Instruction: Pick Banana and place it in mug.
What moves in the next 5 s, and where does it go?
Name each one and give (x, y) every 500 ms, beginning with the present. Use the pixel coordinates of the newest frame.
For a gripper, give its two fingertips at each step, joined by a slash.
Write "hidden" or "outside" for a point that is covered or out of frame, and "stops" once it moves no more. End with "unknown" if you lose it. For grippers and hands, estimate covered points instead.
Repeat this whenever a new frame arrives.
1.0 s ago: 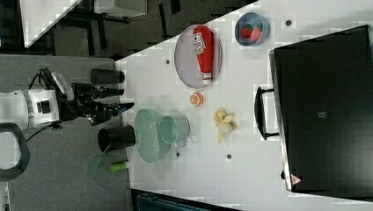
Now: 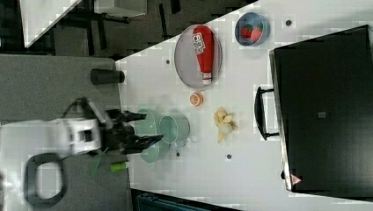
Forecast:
black robot gripper: (163, 136)/(146, 116) (191, 129)/(179, 117) (218, 121)/(211, 117) (227, 118)/(222, 118) (222, 120)/(219, 120) (216, 121)/(213, 121) (174, 128)/(171, 128) (132, 136)/(128, 136) (132, 139)/(128, 137) (155, 139)/(150, 136) (161, 137)/(152, 131)

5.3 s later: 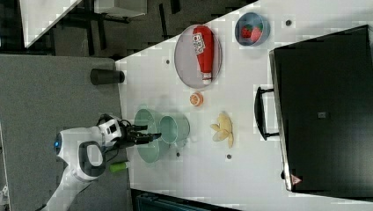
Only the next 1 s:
black robot gripper: (161, 135)/(148, 127) (146, 135)/(131, 118) (130, 135)/(114, 110)

